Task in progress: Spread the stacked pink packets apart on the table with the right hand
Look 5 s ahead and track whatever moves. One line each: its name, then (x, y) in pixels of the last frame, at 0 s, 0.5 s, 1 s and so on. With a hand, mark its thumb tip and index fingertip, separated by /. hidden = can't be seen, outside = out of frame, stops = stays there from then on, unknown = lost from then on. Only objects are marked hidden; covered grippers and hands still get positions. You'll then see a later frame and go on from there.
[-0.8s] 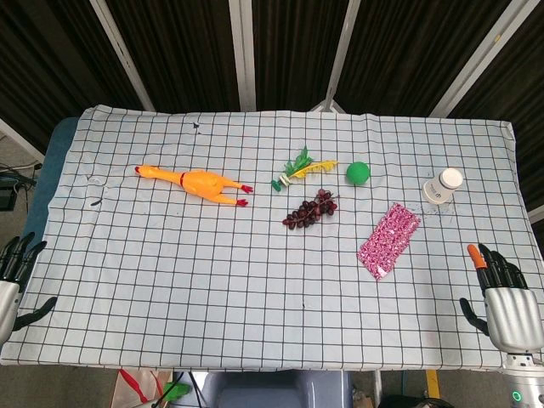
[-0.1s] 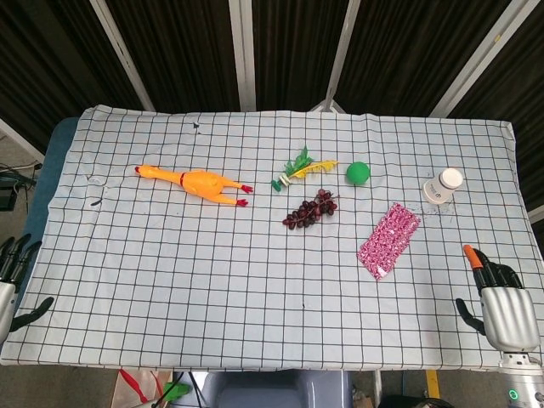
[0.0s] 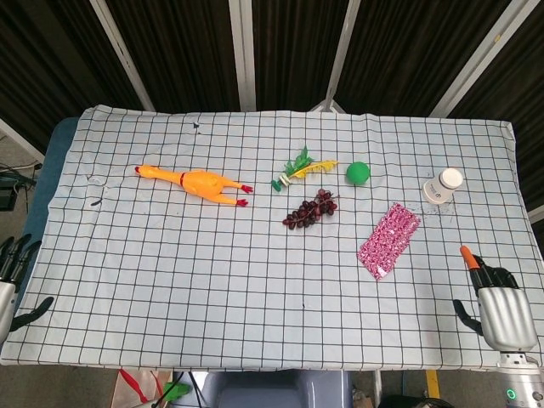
pink patterned packet: (375, 262) (375, 262) (375, 262) (375, 262) (375, 262) (372, 264) (361, 274) (353, 280) stops
right robot hand: (456, 301)/(463, 248) (445, 295)/(439, 255) (422, 291)/(410, 259) (397, 289)/(384, 263) (389, 287)/(378, 264) (384, 289)/(374, 266) (374, 298)/(362, 277) (370, 297)/(357, 275) (384, 287)/(373, 265) (397, 281)/(387, 259) (394, 282)/(384, 260)

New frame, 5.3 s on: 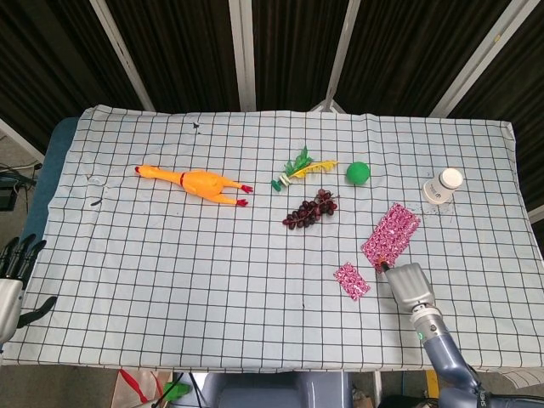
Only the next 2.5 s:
pink patterned packet: (378, 255) (363, 252) (353, 250) (349, 249) (344, 242) (341, 238)
right robot hand: (391, 282)/(382, 261) (377, 279)/(366, 258) (360, 272)/(351, 254) (352, 265)/(345, 249) (355, 259)/(345, 240) (382, 272)/(371, 242)

